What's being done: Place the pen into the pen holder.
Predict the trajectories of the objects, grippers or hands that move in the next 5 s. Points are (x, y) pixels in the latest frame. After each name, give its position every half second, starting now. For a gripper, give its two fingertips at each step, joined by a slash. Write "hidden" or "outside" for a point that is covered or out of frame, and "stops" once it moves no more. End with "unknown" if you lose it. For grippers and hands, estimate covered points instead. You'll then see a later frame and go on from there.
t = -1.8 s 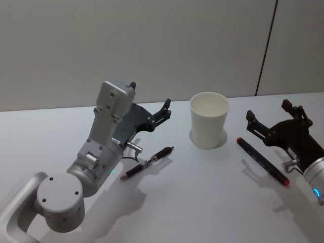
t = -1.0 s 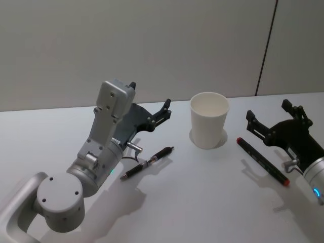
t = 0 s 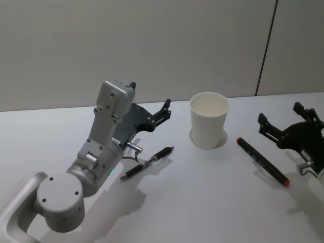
robot's right gripper: (260, 115)/(294, 104) (270, 117)/(304, 105) (271, 122)/(304, 110) (268, 133)/(300, 122) (263, 141)/(295, 130) (254, 147)/(285, 133) (246, 154)/(275, 140) (239, 157)/(267, 143) (237, 158)/(265, 146) (238, 158)/(267, 146) (242, 155)/(271, 144)

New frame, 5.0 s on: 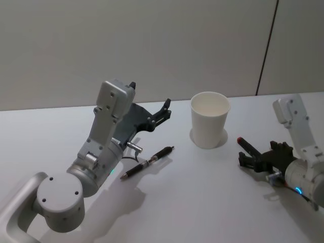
black marker with red ends: (263, 161) (263, 161) (263, 161) (263, 161) (261, 162) (261, 150) (268, 124) (276, 94) (279, 69) (260, 67) (240, 64)
robot's right gripper: (242, 155)/(271, 144) (240, 154)/(270, 143) (241, 153)/(263, 144) (248, 151)/(256, 147) (249, 150)/(255, 148) (250, 139)/(255, 137) (257, 114)/(263, 112) (272, 80)/(279, 79) (273, 48)/(280, 46) (252, 43)/(258, 40) (231, 45)/(237, 42)

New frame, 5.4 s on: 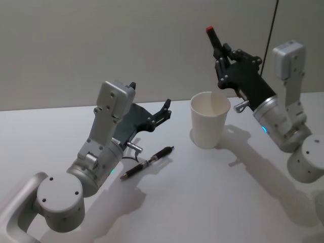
black marker with red ends: (225, 62) (217, 78) (210, 93) (202, 109) (208, 110) (202, 109) stops
robot's right gripper: (217, 49)/(223, 46) (205, 55)/(210, 52) (196, 60)/(203, 56) (186, 65)/(207, 52) (189, 59)/(220, 42) (214, 48)/(248, 34) (222, 57)/(256, 45) (236, 80)/(271, 69) (247, 104)/(281, 93) (249, 112)/(284, 101) (249, 112)/(284, 102)

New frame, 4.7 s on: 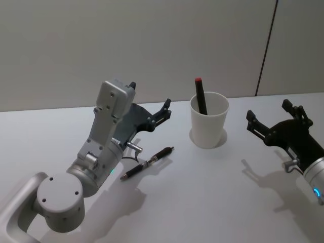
robot's left gripper: (134, 85)/(167, 102) (136, 89)/(168, 106) (131, 100)/(161, 119) (130, 113)/(157, 133) (132, 125)/(156, 147) (134, 137)/(155, 159) (135, 147)/(155, 169) (133, 150)/(154, 170) (133, 150)/(154, 169) (134, 151)/(155, 170) (136, 153)/(154, 170)

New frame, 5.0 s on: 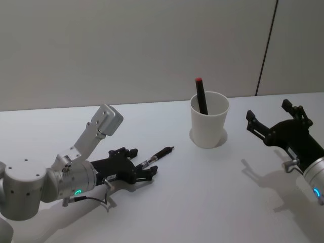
black ballpoint pen: (147, 163) (147, 163) (146, 162) (143, 153) (135, 134) (121, 103) (126, 82) (154, 79) (174, 81) (191, 84) (205, 87)
robot's left gripper: (136, 153)/(154, 170) (140, 157)/(150, 166) (142, 160)/(145, 163) (142, 158)/(145, 161) (132, 137)/(135, 139) (116, 102)/(120, 104) (121, 81)/(125, 82) (153, 77)/(156, 79) (178, 80)/(182, 83) (192, 83)/(195, 86) (202, 87)/(205, 90)

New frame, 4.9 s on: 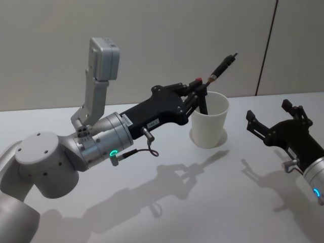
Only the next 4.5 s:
black ballpoint pen: (204, 87) (207, 89) (209, 91) stops
robot's left gripper: (200, 86)/(204, 89) (205, 89)/(209, 92) stops
robot's right gripper: (249, 112)/(284, 101) (249, 112)/(283, 101) (249, 113)/(283, 103) (252, 109)/(284, 104) (251, 96)/(278, 100) (251, 71)/(272, 81) (249, 55)/(267, 70) (235, 61)/(254, 76) (221, 65)/(241, 80) (215, 64)/(236, 80)

